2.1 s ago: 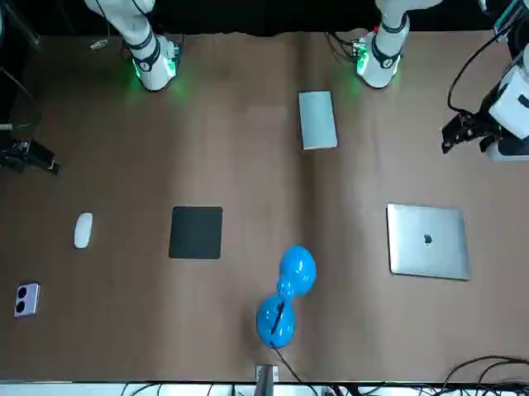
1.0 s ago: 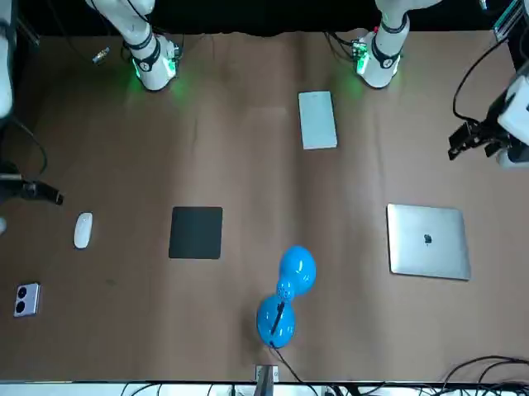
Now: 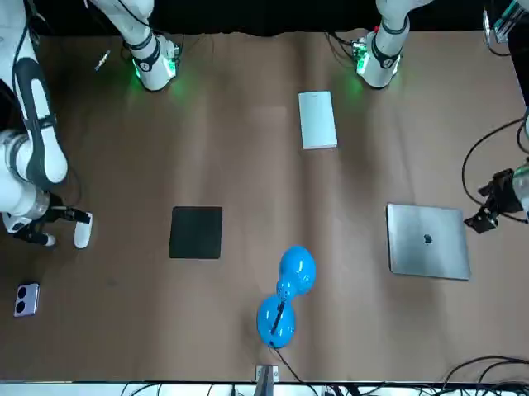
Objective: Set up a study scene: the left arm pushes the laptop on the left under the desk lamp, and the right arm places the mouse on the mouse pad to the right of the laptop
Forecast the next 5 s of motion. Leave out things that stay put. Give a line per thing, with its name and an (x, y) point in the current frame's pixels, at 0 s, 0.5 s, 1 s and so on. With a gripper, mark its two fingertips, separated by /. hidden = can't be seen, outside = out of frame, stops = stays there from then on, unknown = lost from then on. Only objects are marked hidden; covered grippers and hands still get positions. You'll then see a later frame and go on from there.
white computer mouse: (83, 230) (83, 230) (83, 230) (83, 230) (83, 230) (83, 234) (93, 244) (132, 243) (166, 241) (183, 238) (187, 238)
closed silver laptop: (428, 242) (428, 242) (428, 242) (428, 242) (428, 242) (428, 242) (428, 242) (413, 240) (398, 237) (381, 232) (364, 230)
left gripper: (89, 219)/(55, 242) (92, 225)/(62, 245) (92, 225)/(64, 244) (93, 225)/(65, 244) (93, 226)/(66, 244) (92, 229)/(66, 247) (104, 238)/(76, 256) (142, 236)/(118, 255) (176, 234)/(157, 254) (192, 230)/(178, 252) (195, 231)/(181, 252)
right gripper: (468, 223)/(482, 191) (473, 241)/(474, 206) (484, 254)/(479, 220) (485, 248)/(482, 217) (477, 250)/(474, 219) (470, 253)/(467, 223) (470, 254)/(466, 224) (453, 258)/(449, 225) (436, 259)/(432, 224) (419, 254)/(415, 219) (402, 250)/(398, 214)

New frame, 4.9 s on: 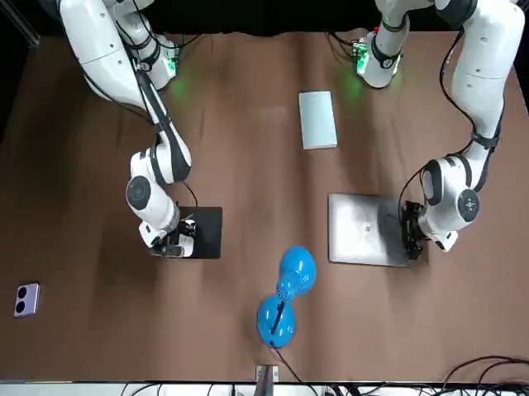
closed silver laptop: (368, 230) (351, 229) (326, 226) (303, 222) (288, 220) (279, 220) (274, 221) (270, 221) stops
left gripper: (195, 231)/(181, 252) (196, 231)/(182, 252) (190, 234)/(170, 255) (155, 237)/(125, 259) (99, 211)/(54, 228) (74, 177)/(21, 185) (74, 171)/(19, 177) stops
right gripper: (406, 251)/(402, 215) (389, 247)/(385, 212) (364, 243)/(361, 208) (342, 237)/(338, 202) (327, 235)/(324, 201) (317, 237)/(316, 203) (312, 239)/(312, 204) (309, 239)/(309, 205) (336, 246)/(336, 210) (363, 245)/(369, 206) (381, 240)/(416, 241)

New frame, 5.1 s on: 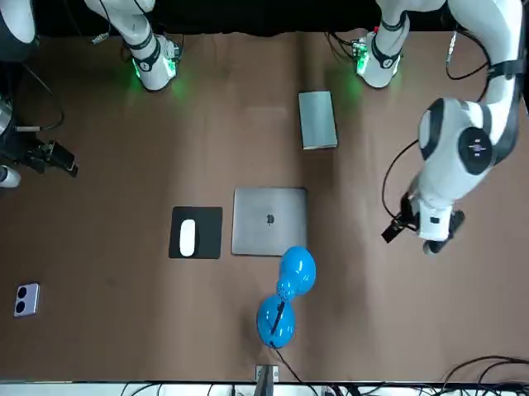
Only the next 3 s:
left gripper: (76, 172)/(19, 179) (74, 172)/(16, 179) (68, 168)/(7, 173) (57, 159)/(5, 159) (45, 148)/(7, 144) stops
right gripper: (386, 238)/(429, 251) (413, 220)/(452, 238) (430, 207)/(467, 213) (442, 180)/(479, 180) (450, 145)/(489, 146) (445, 133)/(483, 133) (444, 134)/(482, 134)

